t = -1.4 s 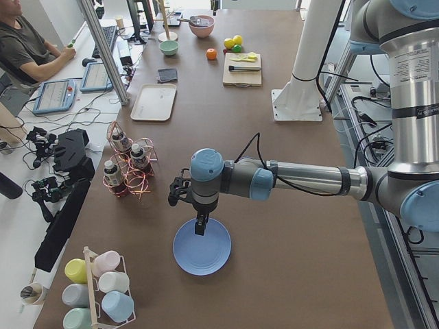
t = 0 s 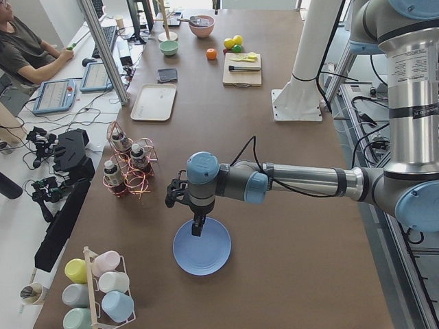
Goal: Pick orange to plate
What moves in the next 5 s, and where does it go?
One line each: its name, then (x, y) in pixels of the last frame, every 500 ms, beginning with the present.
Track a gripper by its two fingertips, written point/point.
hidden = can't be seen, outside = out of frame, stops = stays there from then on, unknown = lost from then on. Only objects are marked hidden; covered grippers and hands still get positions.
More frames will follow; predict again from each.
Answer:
blue plate: (202, 246) (202, 246) (202, 246) (202, 246) (202, 246) (202, 246) (202, 246) (201, 243) (197, 213) (192, 162) (198, 138)
left gripper: (195, 236)/(197, 233) (196, 237)/(198, 234) (197, 238)/(198, 235) (196, 243)/(197, 240) (186, 269)/(187, 265) (186, 276)/(188, 271) (187, 282)/(189, 276) (186, 282)/(188, 277) (184, 250)/(186, 247) (183, 197)/(184, 195) (193, 168)/(194, 165)
right gripper: (216, 15)/(217, 14) (218, 15)/(219, 14) (220, 16)/(221, 14) (222, 16)/(223, 14) (224, 16)/(224, 15) (224, 17)/(224, 16) (224, 18)/(224, 16) (224, 18)/(224, 16) (222, 19)/(222, 17) (218, 21)/(218, 19) (215, 32)/(215, 29)

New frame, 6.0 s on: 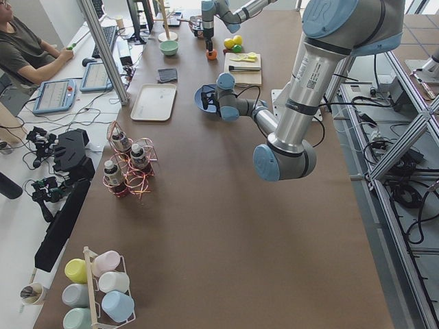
orange: (211, 54) (211, 54) (212, 58) (214, 73) (217, 88) (219, 93) (220, 97) stops
left gripper: (219, 117)/(219, 114) (222, 118)/(222, 115) (219, 122)/(219, 120) (202, 136)/(203, 133) (186, 149)/(187, 146) (184, 150)/(185, 147) (183, 151)/(184, 148) (174, 166)/(175, 162) (170, 190)/(171, 187) (182, 228)/(184, 223) (190, 246)/(191, 242)
right gripper: (211, 56)/(210, 51) (211, 56)/(211, 52) (212, 61)/(212, 56) (214, 76)/(214, 71) (216, 91)/(217, 86) (218, 96)/(219, 91) (221, 100)/(222, 95) (213, 75)/(213, 71) (207, 42)/(207, 40) (216, 23)/(216, 21) (222, 13)/(222, 11)

